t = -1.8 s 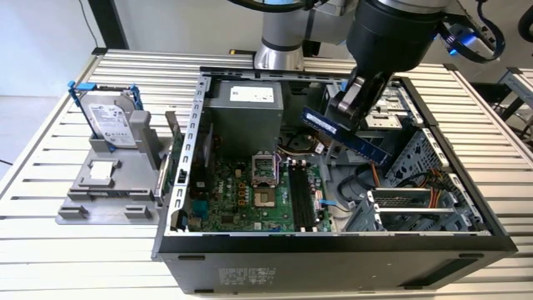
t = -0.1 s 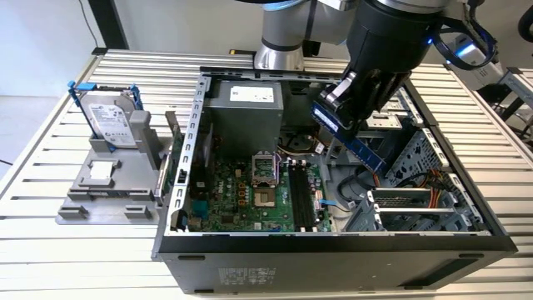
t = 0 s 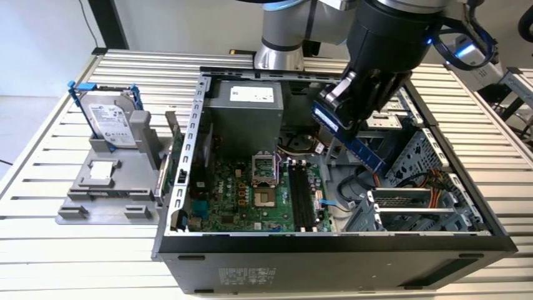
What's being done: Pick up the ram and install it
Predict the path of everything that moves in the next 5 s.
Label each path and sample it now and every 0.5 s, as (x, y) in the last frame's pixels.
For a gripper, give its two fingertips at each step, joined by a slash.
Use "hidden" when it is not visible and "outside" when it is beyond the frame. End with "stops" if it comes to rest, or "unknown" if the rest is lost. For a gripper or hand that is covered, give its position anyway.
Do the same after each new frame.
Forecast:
blue RAM stick: (346, 137) (346, 138) (347, 139) (347, 140) (348, 142) (348, 143) (349, 144) (349, 147) (349, 149) (348, 152) (348, 154)

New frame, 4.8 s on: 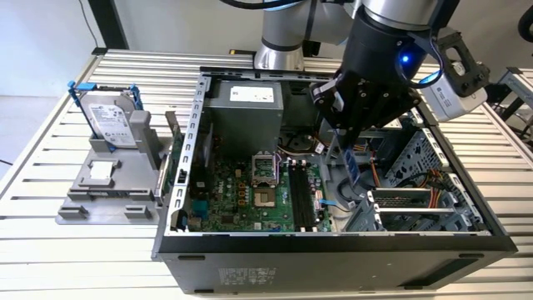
blue RAM stick: (348, 153) (348, 154) (347, 155) (347, 155) (347, 156) (346, 158) (344, 159) (342, 158) (340, 160) (338, 163) (337, 165)
gripper: (345, 144)/(345, 144) (345, 146)/(345, 146) (345, 146)/(345, 146) (345, 146)/(345, 146) (344, 146)/(344, 146) (343, 149)/(343, 149) (341, 150)/(341, 150) (338, 148)/(338, 148) (337, 150)/(337, 150) (336, 153)/(336, 153) (334, 157)/(334, 157)

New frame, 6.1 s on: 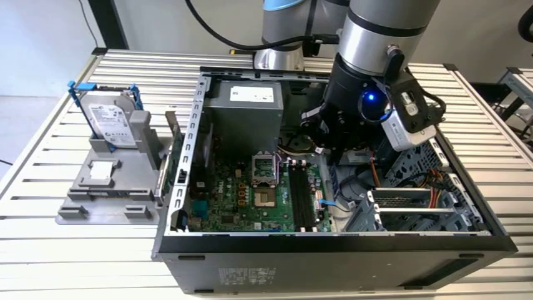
blue RAM stick: (334, 171) (332, 173) (330, 175) (329, 177) (327, 180) (325, 184) (322, 187) (320, 190) (319, 192) stops
gripper: (332, 161)/(332, 161) (331, 163)/(331, 163) (329, 167)/(329, 167) (327, 169)/(327, 169) (325, 171)/(325, 171) (323, 174)/(323, 174) (320, 177)/(320, 177) (319, 180)/(319, 180) (317, 183)/(317, 183) (316, 185)/(316, 185) (315, 186)/(315, 186)

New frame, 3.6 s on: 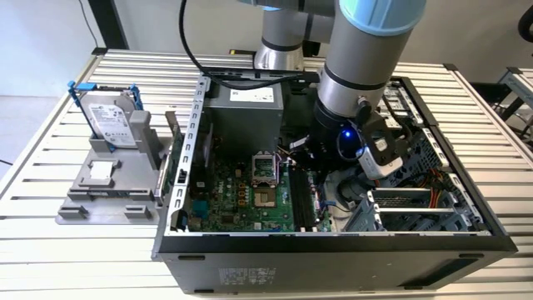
gripper: (318, 180)/(318, 180) (317, 183)/(317, 183) (315, 185)/(315, 185) (315, 187)/(315, 187) stops

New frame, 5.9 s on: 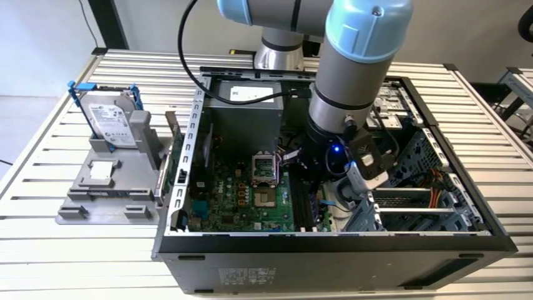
gripper: (312, 190)/(312, 190) (311, 190)/(311, 190) (311, 191)/(311, 191) (310, 192)/(310, 192) (320, 190)/(301, 190) (334, 187)/(289, 186) (338, 180)/(290, 179) (341, 173)/(292, 173) (330, 175)/(302, 175) (315, 178)/(315, 178) (315, 178)/(315, 178)

